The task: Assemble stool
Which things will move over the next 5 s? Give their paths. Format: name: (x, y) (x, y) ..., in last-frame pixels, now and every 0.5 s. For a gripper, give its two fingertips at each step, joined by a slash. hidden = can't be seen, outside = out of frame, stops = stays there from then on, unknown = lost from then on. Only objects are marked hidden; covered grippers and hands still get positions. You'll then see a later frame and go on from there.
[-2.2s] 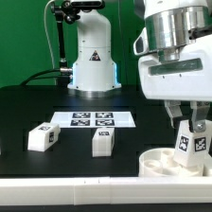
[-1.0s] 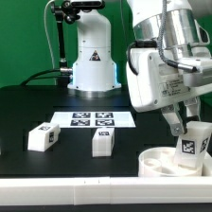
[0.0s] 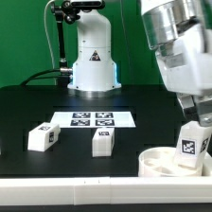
white stool leg with tags: (193, 146) (193, 146) (193, 146) (193, 147) (191, 147) (190, 148) (189, 149) (188, 150) (188, 150) (189, 150) (192, 150)
gripper: (192, 119)/(203, 125) (188, 120)/outside (181, 122)/outside (184, 125)/outside (184, 127)/outside (176, 131)/(208, 125) (178, 133)/(197, 129) (179, 133)/(197, 129) (177, 132)/(199, 130) (181, 131)/(204, 131) (187, 131)/(205, 132)

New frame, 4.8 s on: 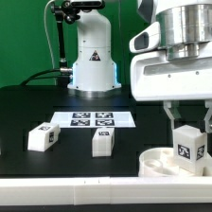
white stool leg with tags: (190, 150) (194, 150) (190, 150) (185, 150) (186, 150) (186, 150) (187, 150) (187, 150) (188, 149) (186, 147) (185, 147)
round white stool seat: (171, 166) (170, 162) (170, 163) (169, 166) stops
gripper: (183, 130)/(204, 131) (195, 130)/(207, 131) (194, 130)/(204, 132) (179, 129)/(201, 132) (173, 133)/(194, 137) (185, 133)/(199, 136) (186, 133)/(197, 135) (190, 133)/(193, 135) (202, 132)/(192, 136) (205, 131)/(194, 135) (206, 117)/(203, 121)

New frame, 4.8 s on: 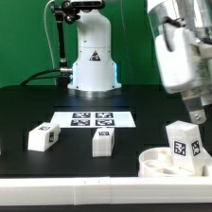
white stool leg with tags: (185, 147) (185, 147) (185, 147) (185, 147) (185, 147) (185, 147) (185, 147) (182, 146) (186, 146) (189, 147) (192, 147)
round white stool seat: (171, 166) (171, 166) (171, 166) (171, 166) (171, 166) (171, 166) (171, 166) (164, 163) (167, 164) (169, 165) (171, 166)
gripper: (209, 118)/(196, 123) (198, 119)/(210, 121) (182, 114)/outside (176, 116)/outside (175, 120)/outside (172, 125)/(208, 121) (168, 136)/(203, 131) (177, 135)/(195, 132) (176, 135)/(196, 133) (176, 134)/(199, 134) (181, 133)/(202, 135)

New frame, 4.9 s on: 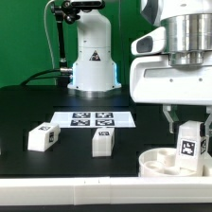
round white stool seat: (171, 166) (171, 166) (171, 166) (170, 163) (168, 160) (168, 161) (166, 162) stops
gripper: (182, 133)/(203, 135) (184, 132)/(200, 134) (187, 131)/(198, 134) (193, 131)/(192, 134) (202, 131)/(192, 133) (200, 131)/(188, 134) (202, 130)/(184, 135) (188, 121)/(176, 125) (175, 123)/(176, 129) (145, 126)/(156, 134) (132, 128)/(148, 136)

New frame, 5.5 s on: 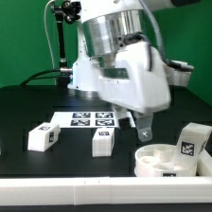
white stool leg with tags: (103, 141) (103, 141) (103, 141) (103, 141) (103, 141) (103, 141) (103, 141) (103, 141) (103, 141) (101, 140) (99, 139)
gripper: (126, 130)/(142, 138) (99, 134)/(130, 140) (86, 138)/(127, 142) (80, 141)/(121, 144) (78, 138)/(113, 142) (77, 137)/(112, 140) (75, 136)/(110, 137) (84, 135)/(118, 136) (85, 138)/(119, 140) (87, 147)/(119, 149) (95, 147)/(112, 149)

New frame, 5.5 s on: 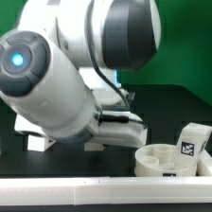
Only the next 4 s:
white stool leg with tags: (96, 137) (94, 119) (99, 113) (105, 118) (113, 125) (121, 130) (132, 127) (135, 126) (132, 129)
gripper: (90, 144)/(106, 146) (87, 114)/(106, 116) (85, 125)/(105, 126) (95, 121)/(117, 121) (101, 122)/(124, 122) (110, 118)/(133, 118) (118, 113)/(141, 112) (125, 115)/(148, 112) (126, 120)/(147, 116)

